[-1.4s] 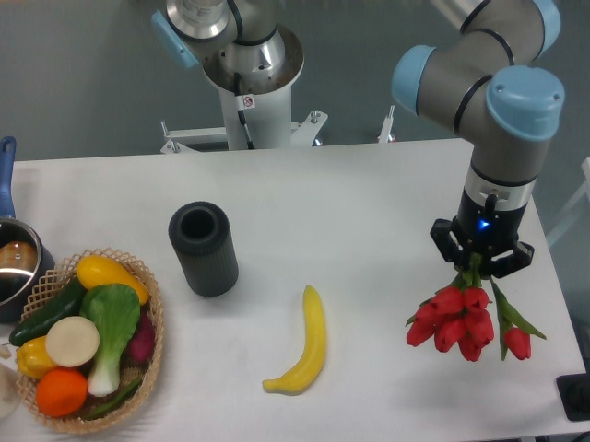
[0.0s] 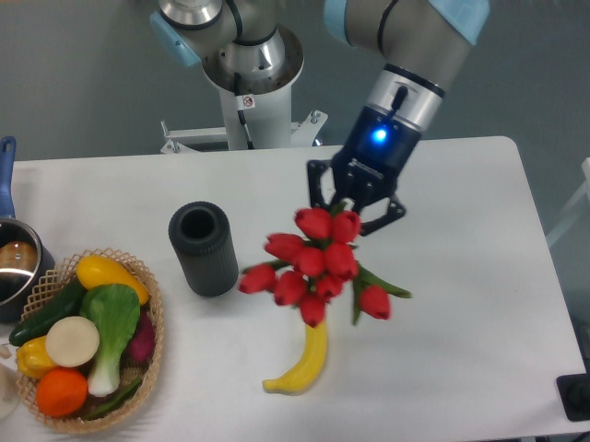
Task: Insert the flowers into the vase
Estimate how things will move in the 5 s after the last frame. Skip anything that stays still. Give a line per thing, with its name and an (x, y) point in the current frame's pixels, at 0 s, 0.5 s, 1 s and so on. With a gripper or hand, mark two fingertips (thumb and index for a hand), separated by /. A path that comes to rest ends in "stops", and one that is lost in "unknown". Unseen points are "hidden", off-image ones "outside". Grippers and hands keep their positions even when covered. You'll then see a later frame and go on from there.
red tulip bouquet: (322, 262) (261, 224) (210, 195) (197, 201) (184, 208) (177, 214) (190, 218) (202, 211) (212, 196) (221, 194) (210, 207)
dark cylindrical vase: (204, 249) (204, 249) (204, 249) (203, 249) (202, 249) (202, 248) (203, 246) (206, 246) (210, 252) (215, 253) (214, 255)
gripper: (322, 249)/(322, 249) (237, 227)/(235, 225) (208, 201)/(206, 198) (206, 215)/(200, 209) (188, 221)/(181, 211) (175, 223)/(163, 205) (204, 241)/(169, 192) (222, 238)/(184, 194) (242, 217)/(202, 182) (249, 212)/(208, 179) (249, 217)/(206, 182)

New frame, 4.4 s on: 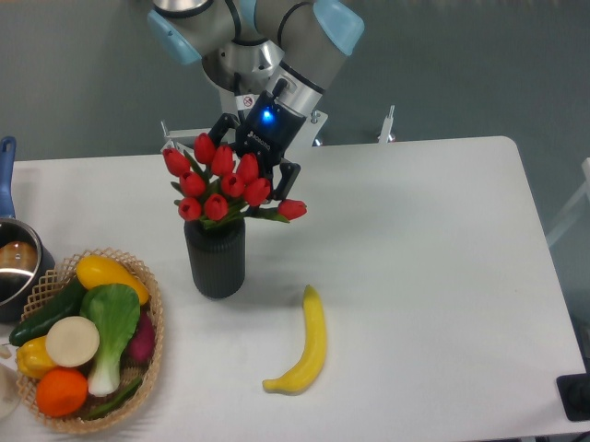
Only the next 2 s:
red tulip bouquet: (223, 191) (212, 204) (209, 210) stops
human hand: outside outside outside (221, 356)/(181, 341) (237, 285)/(169, 259)
gripper: (248, 213)/(208, 179) (248, 216)/(206, 181) (246, 216)/(203, 181) (318, 211)/(271, 187) (429, 254)/(378, 234)

